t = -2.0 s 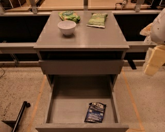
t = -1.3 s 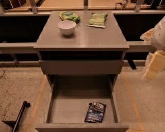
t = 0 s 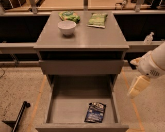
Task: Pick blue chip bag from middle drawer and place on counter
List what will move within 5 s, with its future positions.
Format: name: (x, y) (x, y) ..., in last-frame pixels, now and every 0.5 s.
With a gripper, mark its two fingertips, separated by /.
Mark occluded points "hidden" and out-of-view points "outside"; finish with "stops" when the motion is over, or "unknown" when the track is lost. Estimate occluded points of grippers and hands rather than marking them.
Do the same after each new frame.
robot gripper: (129, 97)/(130, 62) (120, 100)/(123, 71) (108, 105)/(114, 80) (109, 106)/(113, 82) (107, 106)/(112, 81) (105, 107)/(111, 84) (105, 108)/(110, 85) (103, 109)/(108, 86) (99, 110)/(104, 88) (95, 113)/(100, 93) (92, 117)/(97, 99)

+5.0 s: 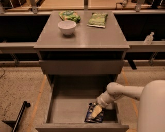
blue chip bag: (95, 113) (95, 113) (94, 114) (93, 113) (92, 110) (92, 102) (93, 94) (97, 81) (100, 67) (101, 54) (99, 43)
robot gripper: (92, 117)/(97, 99) (92, 118)/(98, 102) (93, 115)/(97, 104) (93, 110)/(96, 104) (93, 105)/(95, 102) (96, 97)/(97, 94) (98, 89)/(99, 86) (102, 76)/(102, 72) (105, 62)/(106, 57) (107, 48)/(107, 43) (103, 38)/(103, 32)

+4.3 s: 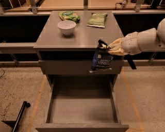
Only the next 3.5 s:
blue chip bag: (102, 57) (100, 47) (97, 36) (95, 24) (95, 21) (96, 23) (97, 25) (99, 27)
robot gripper: (108, 52)/(108, 47) (104, 41)/(105, 36) (100, 30)/(101, 25) (97, 18)/(98, 13) (97, 15)/(98, 9) (98, 17)/(99, 12) (100, 19)/(100, 14) (101, 21)/(101, 16)

